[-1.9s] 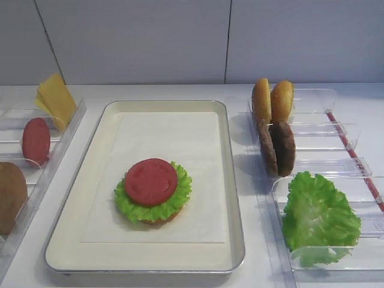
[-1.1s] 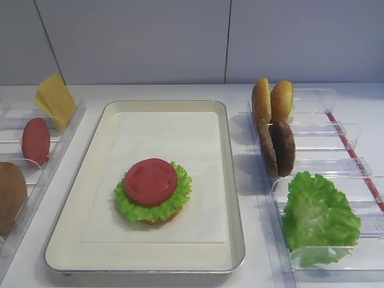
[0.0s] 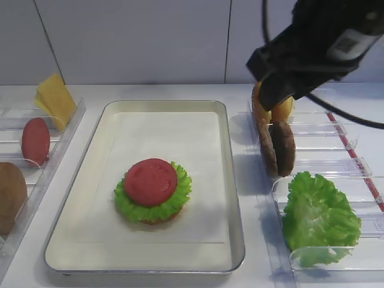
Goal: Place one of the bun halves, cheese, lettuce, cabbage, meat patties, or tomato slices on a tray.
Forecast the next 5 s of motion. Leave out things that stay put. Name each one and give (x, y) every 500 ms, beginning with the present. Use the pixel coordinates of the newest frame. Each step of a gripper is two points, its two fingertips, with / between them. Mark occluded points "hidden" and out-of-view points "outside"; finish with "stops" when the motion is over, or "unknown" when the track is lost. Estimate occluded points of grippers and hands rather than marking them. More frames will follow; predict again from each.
brown meat patty: (268, 148) (268, 148) (268, 148) (268, 148) (267, 144) (262, 132) (241, 122) (227, 116) (213, 154) (160, 164) (135, 169)
robot's right gripper: (265, 107)/(288, 98) (248, 124)/(270, 117) (250, 131)/(272, 124) (252, 138)/(270, 133) (257, 136)/(267, 133) (261, 131)/(269, 128) (232, 108)/(240, 107) (213, 88)/(221, 88) (207, 141)/(215, 140) (159, 137)/(167, 137) (137, 133)/(143, 137)

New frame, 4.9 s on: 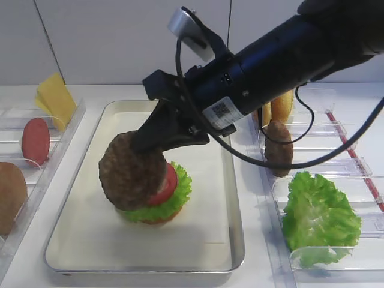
brown meat patty: (133, 170) (141, 166) (144, 172) (147, 174) (149, 177) (151, 180) (152, 183) stops
robot's right gripper: (133, 143)/(140, 146) (146, 136)/(151, 141) (149, 147)/(154, 152) (153, 150)/(157, 154) (153, 159)/(157, 164) (152, 157)/(161, 165) (146, 148)/(164, 165) (154, 147)/(175, 159) (177, 133)/(200, 138) (223, 103)/(250, 99) (275, 93)/(304, 81)

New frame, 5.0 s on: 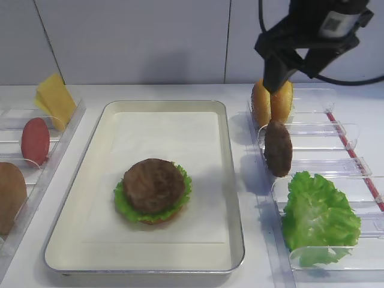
robot's right gripper: (269, 89)/(298, 78) (344, 135)/(375, 116) outside outside outside outside outside outside outside outside outside

